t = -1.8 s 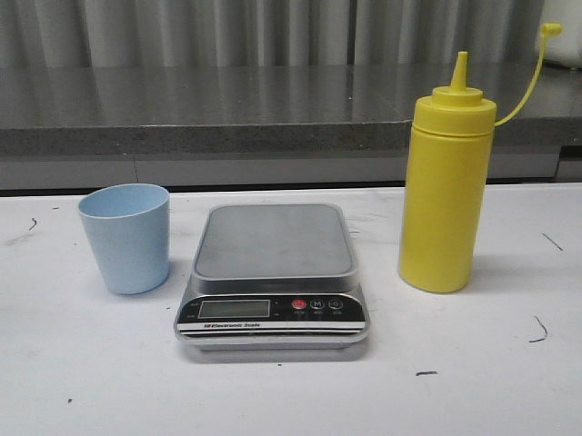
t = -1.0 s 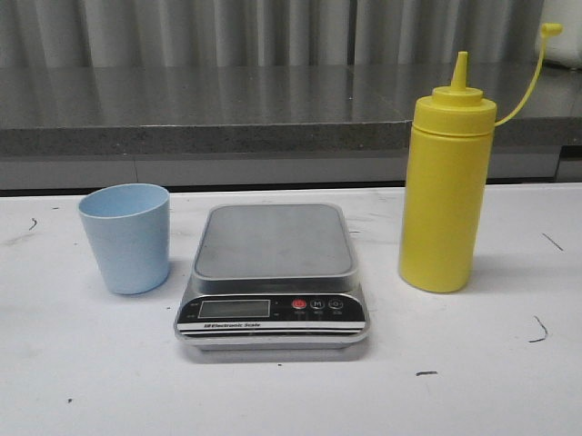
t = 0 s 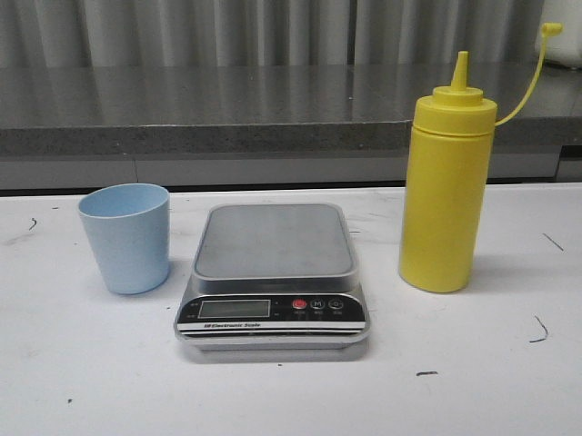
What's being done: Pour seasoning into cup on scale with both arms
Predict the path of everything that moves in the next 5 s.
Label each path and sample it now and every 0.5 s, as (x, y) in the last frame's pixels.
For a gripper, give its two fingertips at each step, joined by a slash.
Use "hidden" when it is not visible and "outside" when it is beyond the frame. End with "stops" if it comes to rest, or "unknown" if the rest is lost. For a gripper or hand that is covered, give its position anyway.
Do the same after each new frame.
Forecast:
light blue cup: (125, 238) (125, 238) (125, 238) (125, 238) (125, 238) (125, 238) (123, 230) (182, 181) (260, 161) (270, 188) (270, 187)
robot's left gripper: outside outside outside outside (35, 173)/(93, 175) (72, 213)/(113, 215) (92, 216)/(97, 216) (136, 123)/(138, 123) (236, 145)/(239, 145) (234, 167)/(250, 169) (202, 73)/(240, 73)

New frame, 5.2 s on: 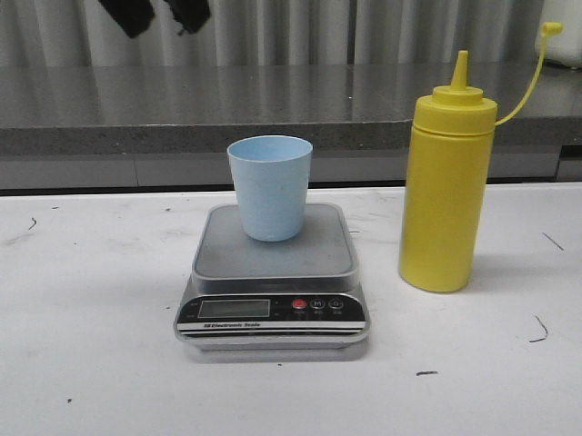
yellow squeeze bottle: (447, 185) (447, 185) (447, 185) (447, 185) (447, 185) (447, 185) (447, 185) (448, 185) (448, 185) (450, 169) (444, 97)
robot's left gripper: (142, 20)/(184, 19) outside outside stops
robot's right gripper: outside outside outside outside outside (560, 127)/outside (475, 233)/(544, 218) (432, 201)/(499, 198) (414, 192)/(477, 188) (417, 188)/(468, 186) (402, 97)/(452, 83)

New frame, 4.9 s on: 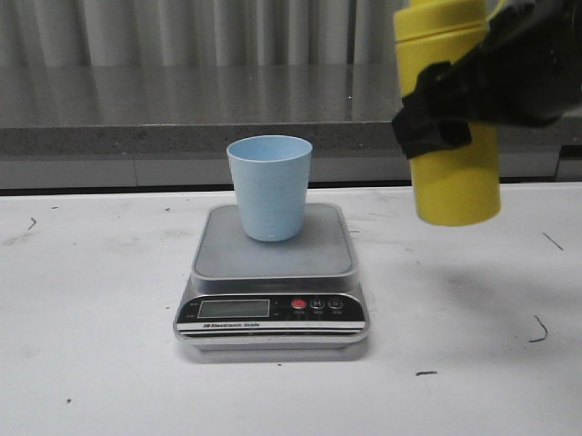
yellow squeeze bottle: (449, 105) (424, 66) (427, 73) (430, 80) (409, 72) (397, 57) (412, 60) (457, 75) (460, 119) (447, 162) (443, 170)
robot's right gripper: (412, 121)/(464, 109) (406, 88)/(439, 58) (427, 139)/(424, 91) (437, 111)/(424, 63) (424, 98)/(406, 52) (409, 70)/(387, 24) (397, 108)/(416, 62) (434, 92)/(480, 71) (428, 132)/(475, 123) (411, 178)/(456, 170) (414, 181)/(470, 171)

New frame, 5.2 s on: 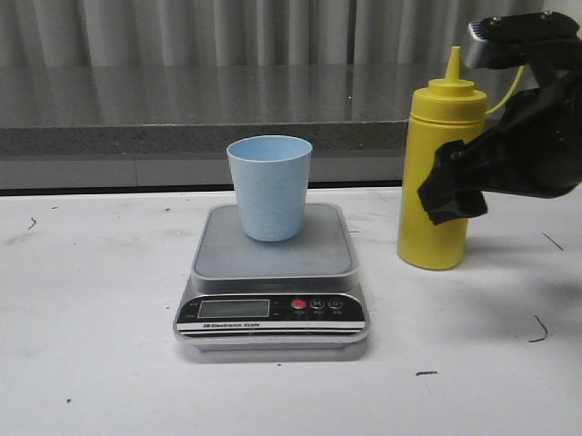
robot's right gripper: (436, 188)/(495, 175) (580, 172)/outside outside stops

